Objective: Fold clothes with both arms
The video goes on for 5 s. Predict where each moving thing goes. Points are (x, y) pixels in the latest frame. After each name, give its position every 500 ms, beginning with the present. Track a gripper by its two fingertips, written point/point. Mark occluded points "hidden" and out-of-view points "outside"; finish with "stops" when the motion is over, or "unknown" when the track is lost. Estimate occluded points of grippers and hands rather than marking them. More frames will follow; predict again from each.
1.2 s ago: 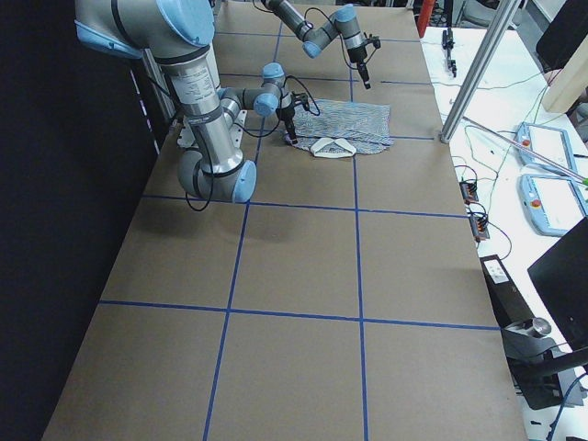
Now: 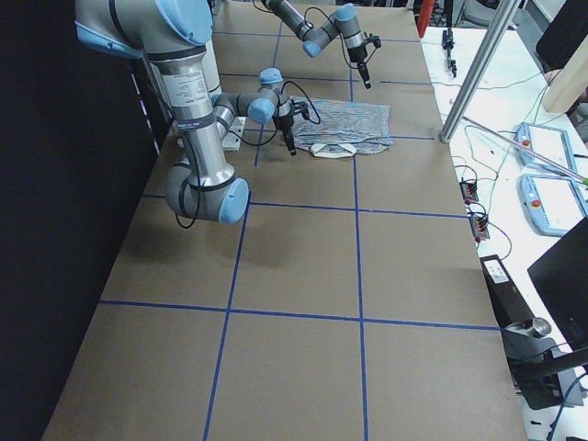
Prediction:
robot's left gripper: (367, 87)/(369, 90) (367, 86)/(368, 88) (367, 86)/(368, 88) (366, 84)/(368, 87) (365, 83)/(367, 85) (364, 82)/(366, 83) (363, 81)/(365, 83) (363, 81)/(365, 83) (363, 81)/(365, 83) (360, 82)/(362, 83) (313, 90)/(316, 92)
robot's right gripper: (291, 143)/(294, 155) (299, 130)/(302, 142) (304, 134)/(307, 145) (309, 142)/(312, 154) (303, 131)/(302, 145) (300, 125)/(292, 138) (294, 127)/(284, 139) (292, 132)/(284, 141) (290, 137)/(290, 138) (292, 129)/(291, 130) (287, 127)/(287, 127)

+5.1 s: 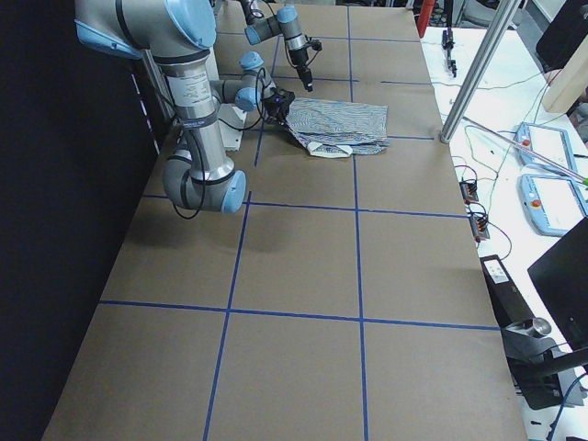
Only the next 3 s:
striped shirt with white collar: (337, 126) (337, 126) (337, 126) (336, 126) (335, 126) (329, 129) (323, 131)
robot's left gripper: (306, 91)/(309, 93) (293, 96)/(297, 100) (289, 97)/(293, 101) (286, 98)/(290, 103) (285, 98)/(286, 98) (273, 78)/(273, 78) (305, 85)/(306, 85)
robot's right gripper: (287, 126)/(286, 127) (287, 126)/(286, 127) (287, 126)/(286, 126) (287, 125)/(286, 126) (285, 127)/(284, 128) (264, 117)/(264, 118) (302, 116)/(302, 117)

